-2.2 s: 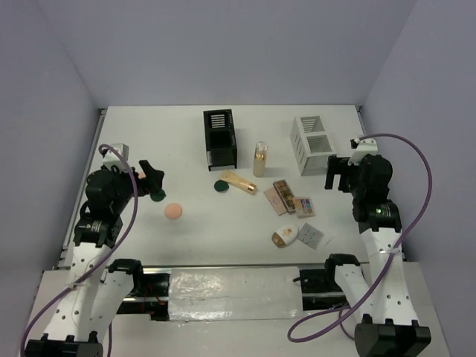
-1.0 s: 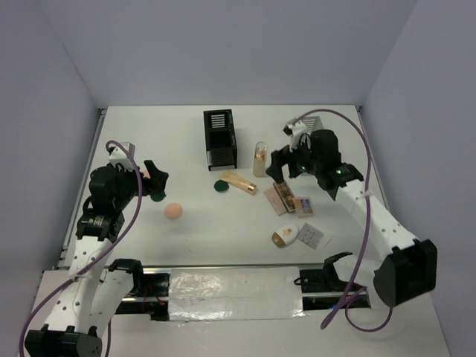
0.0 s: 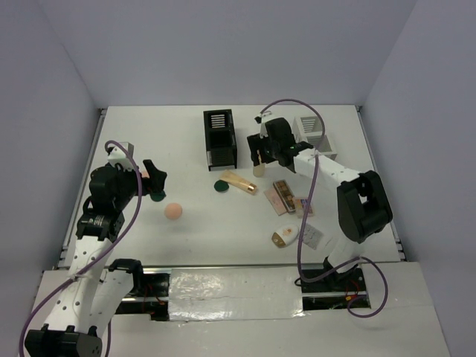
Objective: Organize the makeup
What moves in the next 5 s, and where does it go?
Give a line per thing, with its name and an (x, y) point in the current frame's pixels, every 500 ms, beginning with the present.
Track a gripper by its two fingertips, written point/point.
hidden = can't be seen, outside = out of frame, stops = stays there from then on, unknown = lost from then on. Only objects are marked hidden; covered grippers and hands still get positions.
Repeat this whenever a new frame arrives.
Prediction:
gold bottle with clear cap: (260, 159) (265, 145) (281, 123) (313, 103) (317, 113) (313, 122) stops
robot's left gripper: (141, 173)/(165, 172) (141, 173)/(164, 172) (141, 173)/(164, 172) (141, 173)/(164, 172) (141, 173)/(165, 173) (141, 174)/(165, 173) (164, 176)/(164, 176) (172, 178)/(174, 178) (152, 185)/(172, 183) stops
robot's right gripper: (252, 158)/(269, 152) (254, 157)/(265, 154) (280, 114)/(292, 109) (309, 99)/(321, 97) (312, 107)/(324, 105) (305, 114)/(324, 111) (310, 116)/(328, 108) (263, 170)/(267, 156) (244, 188)/(256, 173) (245, 190)/(255, 178) (243, 192)/(251, 181)

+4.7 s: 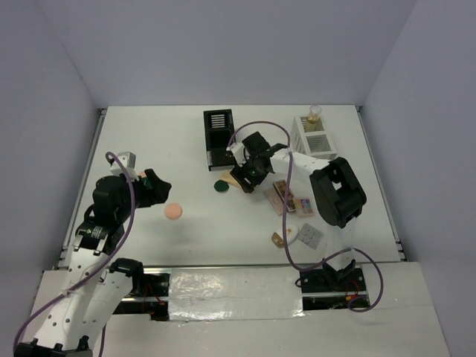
beige tube with gold cap: (238, 182) (237, 182) (233, 180) (228, 175) (226, 177) (225, 179) (224, 179) (224, 132) (213, 118) (208, 112) (212, 116)
robot's left gripper: (148, 186)/(170, 184) (151, 186)/(172, 184) (169, 182)/(185, 177) (187, 183)/(198, 178) (198, 178)/(207, 174) (203, 178)/(210, 174) (211, 174)/(212, 173) (212, 127)/(212, 127) (207, 103)/(207, 103) (205, 100)/(205, 100) (201, 106)/(211, 105)
robot's right gripper: (245, 191)/(255, 180) (244, 191)/(250, 183) (246, 195)/(251, 189) (242, 185)/(245, 177) (240, 188)/(243, 179) (236, 191)/(239, 182) (236, 190)/(238, 180) (247, 173)/(260, 152) (279, 157)/(279, 157) (279, 160)/(279, 160) (273, 166)/(286, 153)

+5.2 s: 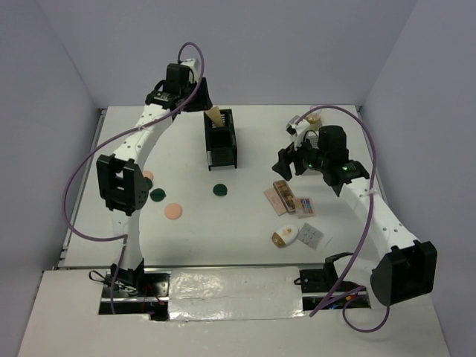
small colorful eyeshadow palette: (304, 207) (304, 207) (304, 207) (304, 207) (304, 207) (305, 207) (307, 209) (309, 210) (309, 210) (309, 183) (310, 149)
robot's left gripper: (199, 105)/(212, 104) (177, 106)/(190, 106) (155, 166)/(178, 164) (156, 180)/(179, 178) (155, 180)/(178, 179) (155, 180)/(177, 179) (154, 180)/(177, 179) (155, 180)/(177, 179) (154, 180)/(177, 179) (161, 179)/(181, 178) (165, 182)/(184, 180)
robot's right gripper: (273, 167)/(287, 154) (276, 169)/(289, 157) (281, 178)/(296, 168) (277, 190)/(294, 179) (291, 202)/(309, 191) (295, 209)/(315, 201) (296, 213)/(316, 206) (297, 212)/(315, 205) (299, 212)/(315, 206) (295, 185)/(310, 175) (299, 138)/(317, 128)

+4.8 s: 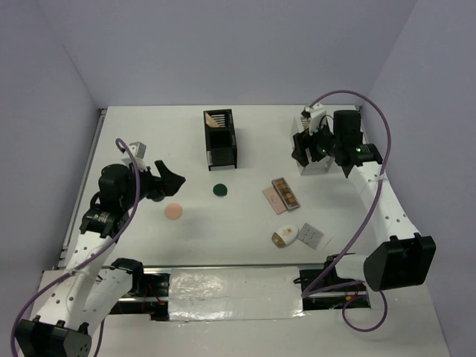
small colorful eyeshadow palette: (308, 155) (314, 139) (314, 140) (313, 139) hidden hidden hidden hidden hidden hidden hidden
robot's left gripper: (164, 179)/(184, 178) (166, 183)/(185, 181) (167, 182)/(186, 180) (167, 182)/(186, 181) (167, 182)/(186, 180) (172, 181)/(189, 180) (189, 187)/(189, 187) (186, 188)/(198, 188) (183, 190)/(196, 191) stops
robot's right gripper: (293, 154)/(310, 143) (308, 132)/(325, 124) (308, 133)/(323, 124) (306, 135)/(320, 126) (308, 139)/(321, 129) (308, 140)/(324, 128) (309, 148)/(316, 137) (279, 204)/(288, 190) (294, 221)/(307, 202) (307, 243)/(318, 224) (305, 244)/(317, 226)

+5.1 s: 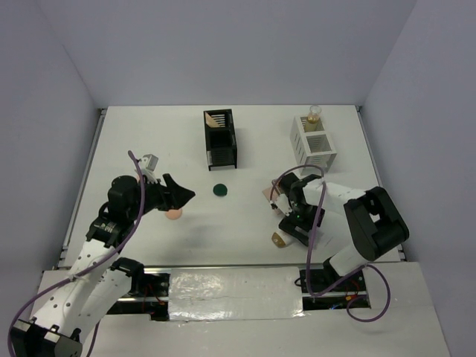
gray square palette: (309, 236) (302, 219) (309, 167) (313, 151) (317, 139) (319, 141) (318, 144) hidden hidden hidden hidden
robot's left gripper: (181, 192)/(194, 192) (181, 192)/(194, 192) (182, 193)/(195, 193) (183, 192)/(197, 193) (184, 191)/(197, 191) (184, 191)/(197, 191) (184, 191)/(198, 192) (201, 192)/(205, 192) (230, 195)/(230, 195) (230, 191)/(242, 193) (211, 191)/(225, 193)
robot's right gripper: (306, 244)/(317, 226) (302, 229)/(312, 216) (300, 172)/(313, 160) (311, 141)/(326, 133) (307, 137)/(321, 128) (310, 140)/(324, 130) (308, 143)/(322, 131) (312, 141)/(331, 126) (286, 189)/(293, 182) (278, 197)/(294, 189) (275, 191)/(290, 183)

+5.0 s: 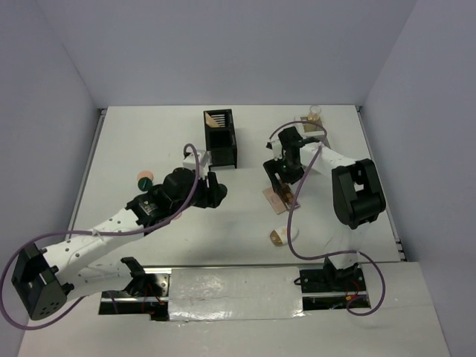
long brown eyeshadow palette: (286, 194) (286, 194) (286, 190) (288, 162) (309, 131) (317, 123) (317, 130) (315, 138) (317, 145) hidden (317, 145)
robot's left gripper: (211, 191)/(225, 193) (205, 194)/(219, 196) (203, 194)/(217, 196) (203, 195)/(217, 197) (205, 195)/(219, 197) (206, 196)/(220, 198) (207, 197)/(221, 199) (207, 197)/(221, 199) (207, 196)/(221, 198) (202, 197)/(217, 198) (169, 199)/(192, 194)
robot's right gripper: (275, 191)/(290, 184) (275, 192)/(287, 186) (277, 187)/(287, 182) (278, 159)/(288, 151) (302, 126)/(314, 119) (311, 117)/(323, 113) (311, 124)/(323, 120) (309, 128)/(325, 124) (314, 130)/(328, 125) (272, 186)/(284, 172) (268, 207)/(285, 197)

